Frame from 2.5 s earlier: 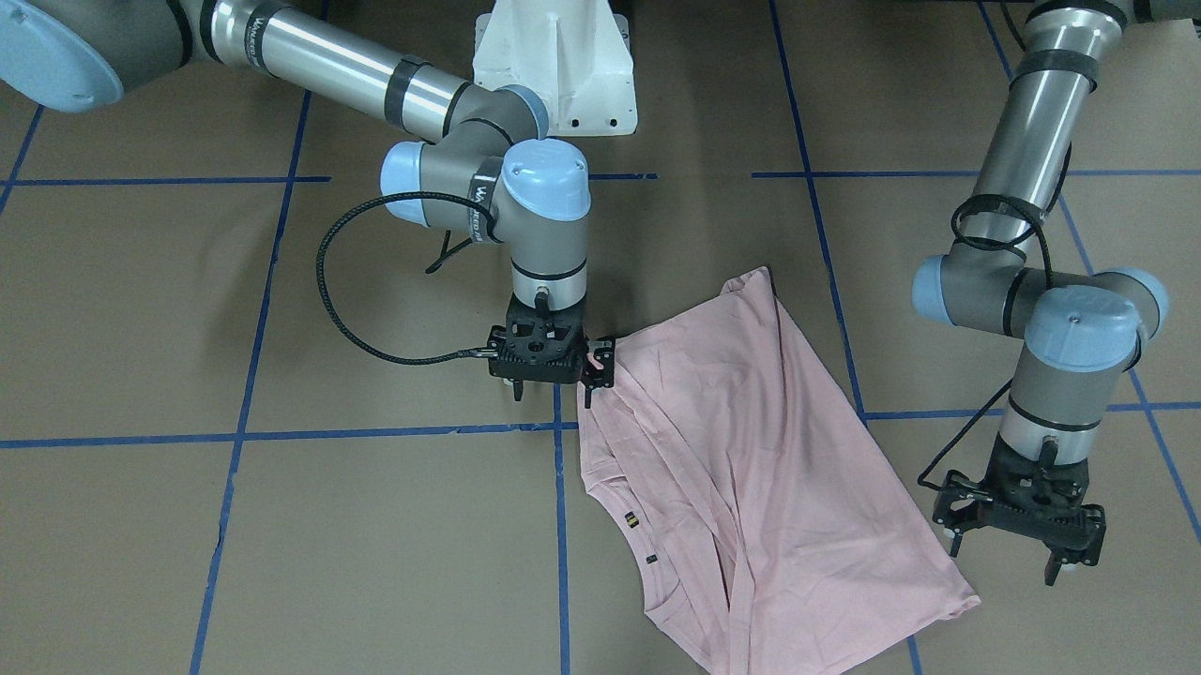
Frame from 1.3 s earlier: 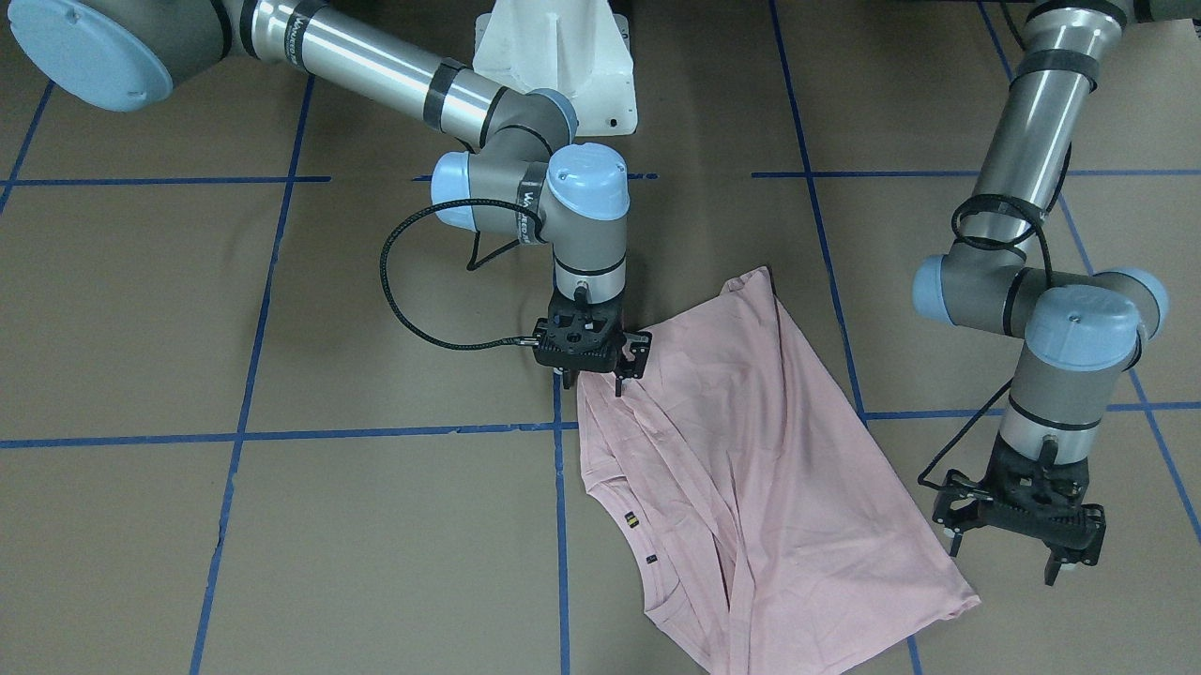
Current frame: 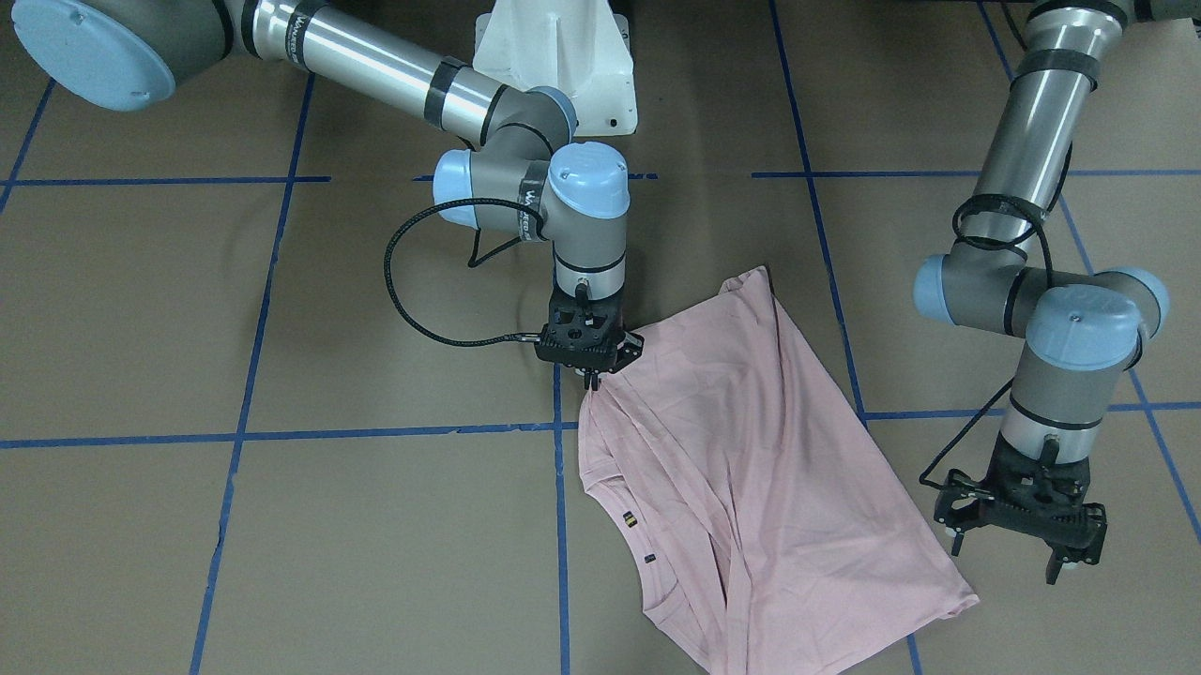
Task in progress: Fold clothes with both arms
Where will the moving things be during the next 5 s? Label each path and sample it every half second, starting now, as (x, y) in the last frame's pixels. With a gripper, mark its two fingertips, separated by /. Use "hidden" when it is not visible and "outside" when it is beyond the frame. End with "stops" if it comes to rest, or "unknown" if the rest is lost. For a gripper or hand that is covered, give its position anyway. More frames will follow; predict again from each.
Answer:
pink shirt: (760, 489) (709, 468) (656, 426) (602, 371) (595, 362) stops
robot's left gripper: (1046, 578)/(959, 552) (1046, 577)/(958, 550) (1040, 576)/(952, 549) (1007, 564)/(923, 533) (976, 549)/(897, 519) (970, 545)/(891, 515) (975, 536)/(897, 506) (979, 533)/(901, 503) stops
robot's right gripper: (595, 389)/(592, 389) (568, 375)/(566, 375) (494, 312)/(492, 312) (496, 230)/(494, 230) (496, 213)/(483, 213) (507, 208)/(451, 211) (533, 223)/(489, 233) (523, 219)/(491, 229) (505, 221)/(497, 223) (497, 222)/(497, 222) (463, 211)/(463, 211)

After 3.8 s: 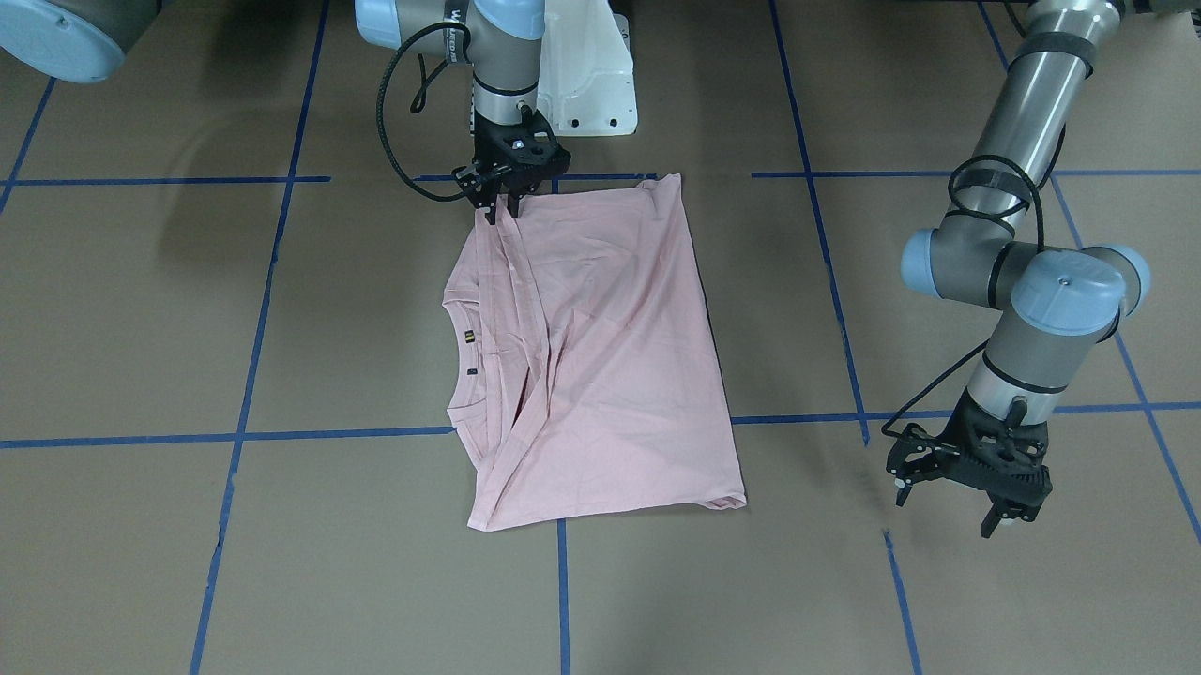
robot's left gripper: (980, 532)/(902, 502) (982, 531)/(904, 501) (983, 529)/(905, 501) (983, 529)/(905, 500) (976, 526)/(899, 497) (904, 456)/(831, 433) (776, 278)/(715, 264) (711, 202)/(661, 202) (687, 191)/(651, 192) (679, 190)/(646, 191) (678, 187)/(646, 188)
robot's right gripper: (514, 217)/(490, 225) (501, 224)/(501, 224) (476, 218)/(476, 218) (457, 202)/(457, 202) (476, 187)/(440, 192) (463, 195)/(397, 208) (425, 209)/(360, 210) (423, 210)/(361, 207) stops

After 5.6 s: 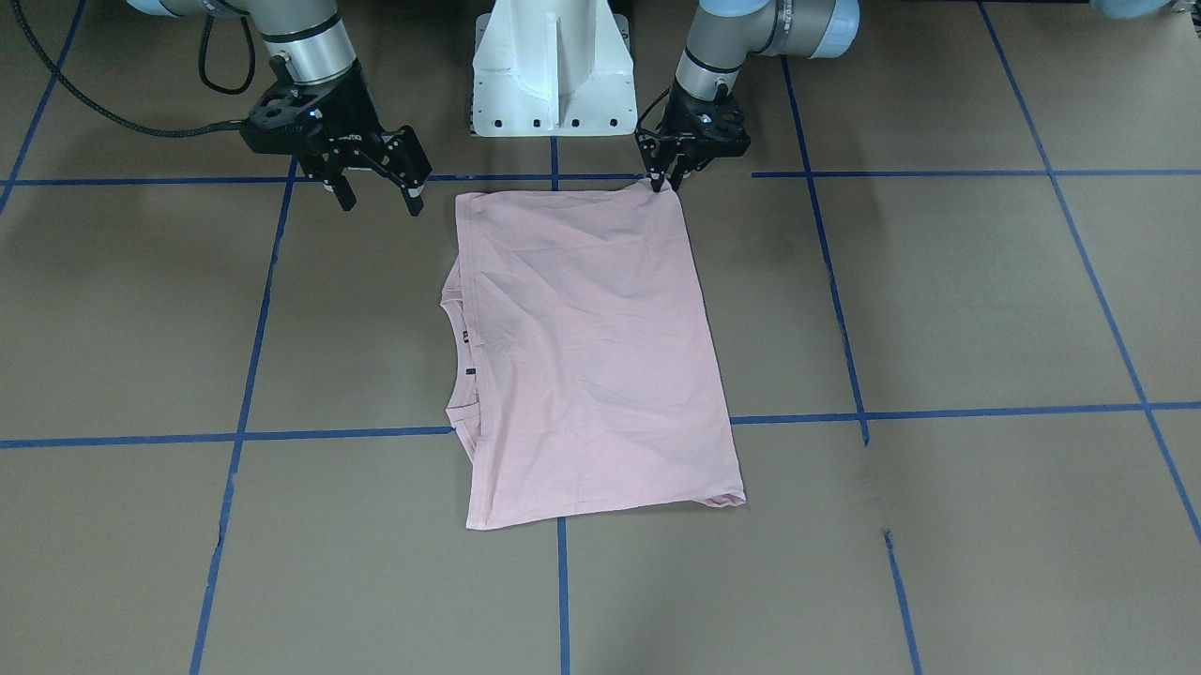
robot's right gripper: (417, 215)/(355, 211) (417, 217)/(355, 212) (452, 225)/(398, 212) (497, 238)/(454, 218) (503, 232)/(467, 211) (507, 221)/(474, 202) (507, 221)/(475, 202) (504, 221)/(476, 203) (501, 222)/(478, 207) (490, 220)/(489, 219) (494, 213)/(493, 212)

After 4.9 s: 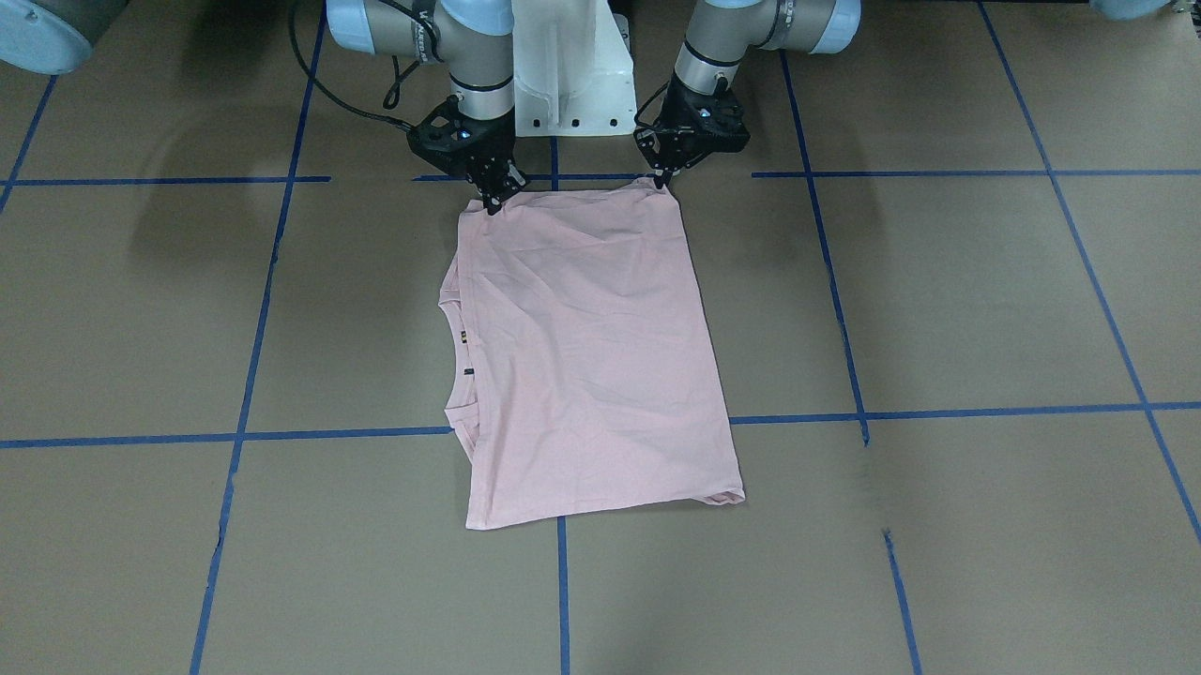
pink shirt: (589, 354) (588, 352) (583, 336) (577, 311) (570, 286) (572, 288) (582, 317) (589, 339) stops
robot's left gripper: (659, 188)/(658, 188) (656, 183)/(656, 183) (654, 144)/(653, 144) (645, 53)/(644, 53) (654, 110)/(654, 110) (670, 187)/(669, 187) (713, 289)/(712, 289) (820, 414)/(776, 410) (842, 393)/(764, 380) (921, 334)/(841, 310) outside/(1139, 296)
robot's right gripper: (494, 215)/(492, 214) (496, 208)/(495, 207) (490, 175)/(488, 174) (464, 109)/(462, 109) (473, 135)/(471, 134) (494, 211)/(492, 210) (503, 327)/(500, 325) (517, 449)/(472, 427) (496, 439)/(427, 413) (294, 395)/(208, 390) outside

